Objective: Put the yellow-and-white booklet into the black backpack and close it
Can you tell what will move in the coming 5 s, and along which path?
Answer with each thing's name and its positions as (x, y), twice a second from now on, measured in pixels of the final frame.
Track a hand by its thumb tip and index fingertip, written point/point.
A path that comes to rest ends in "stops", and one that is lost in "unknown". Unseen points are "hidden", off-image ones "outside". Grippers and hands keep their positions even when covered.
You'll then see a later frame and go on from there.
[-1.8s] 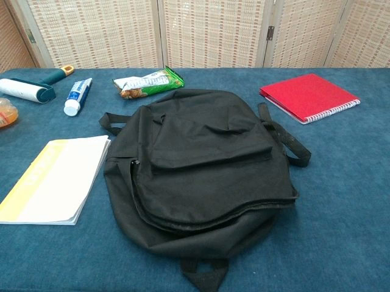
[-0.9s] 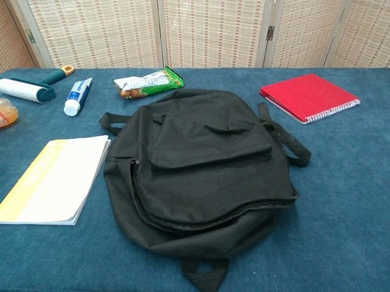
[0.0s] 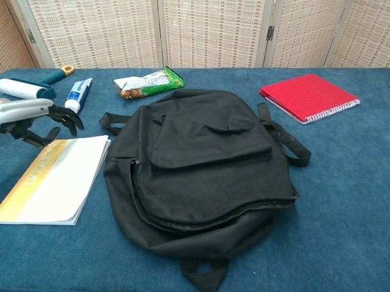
yellow-and-white booklet: (55, 181) (55, 181) (47, 198) (47, 198) (47, 198) (54, 196) (61, 193) (61, 193) (61, 193) (63, 194) (74, 187)
left robot hand: (58, 128)/(76, 136) (54, 135)/(69, 139) (24, 144)/(37, 152) (0, 149)/(7, 139) (0, 216)/(26, 169) (2, 228)/(52, 174) (12, 222)/(59, 161) (3, 224)/(48, 172) (18, 223)/(58, 172) (23, 223)/(62, 172) (41, 214)/(68, 173)

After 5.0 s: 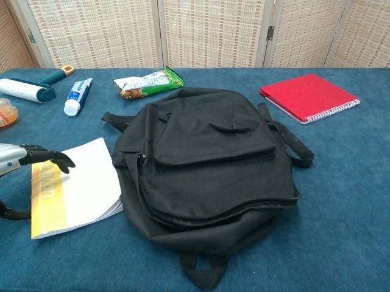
yellow-and-white booklet: (74, 187) (73, 176) (69, 172) (66, 165) (55, 142) (47, 109) (47, 94) (47, 94) (48, 95) (44, 97) (39, 95)
left robot hand: (41, 214)/(68, 173) (40, 196)/(74, 157) (35, 187)/(55, 156) (32, 180)/(40, 158) (28, 160)/(19, 151) (23, 129)/(1, 123) (21, 115)/(0, 110) (23, 113)/(0, 109) (26, 114)/(1, 111) (26, 113)/(0, 112) (22, 111)/(0, 110)
right robot hand: outside outside outside outside outside (367, 206)/(320, 122) (312, 212)/(265, 137) (276, 204)/(234, 136) (278, 187)/(239, 120) (247, 190)/(219, 161) (232, 176)/(221, 162)

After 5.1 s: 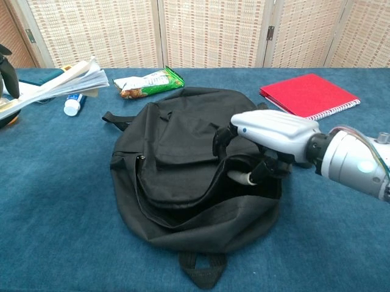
yellow-and-white booklet: (38, 94) (37, 94) (63, 134) (98, 164) (162, 171) (195, 175) (195, 167) (184, 154) (180, 154) (179, 158) (179, 158)
black backpack: (200, 170) (199, 169) (200, 159) (200, 155) (197, 151) (196, 149) (193, 148) (185, 148) (179, 146) (181, 147) (182, 150)
left robot hand: (21, 110)/(0, 110) (19, 110)/(0, 109) (27, 153)/(8, 149) (49, 183)/(37, 176) (119, 194)/(108, 181) (159, 196)/(150, 184) (167, 185)/(158, 177) (164, 169)/(157, 164) (153, 170)/(163, 143) (144, 173)/(164, 121) (95, 165)/(105, 125)
right robot hand: (229, 173)/(221, 162) (216, 116)/(214, 97) (201, 79)/(205, 58) (190, 72)/(196, 52) (175, 65)/(183, 44) (167, 61)/(176, 39) (160, 59)/(170, 35) (156, 60)/(166, 34) (162, 61)/(173, 35) (174, 61)/(184, 37) (175, 70)/(185, 40)

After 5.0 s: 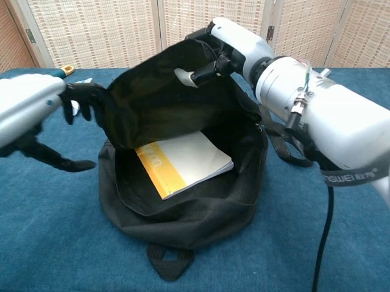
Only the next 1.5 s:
black backpack: (182, 150) (185, 163) (186, 166) (186, 166)
left robot hand: (95, 165)/(105, 125) (27, 152)/(32, 117) (0, 140)/(0, 101) outside
right robot hand: (175, 70)/(185, 40) (207, 95)/(202, 36) (295, 102)/(277, 38) outside

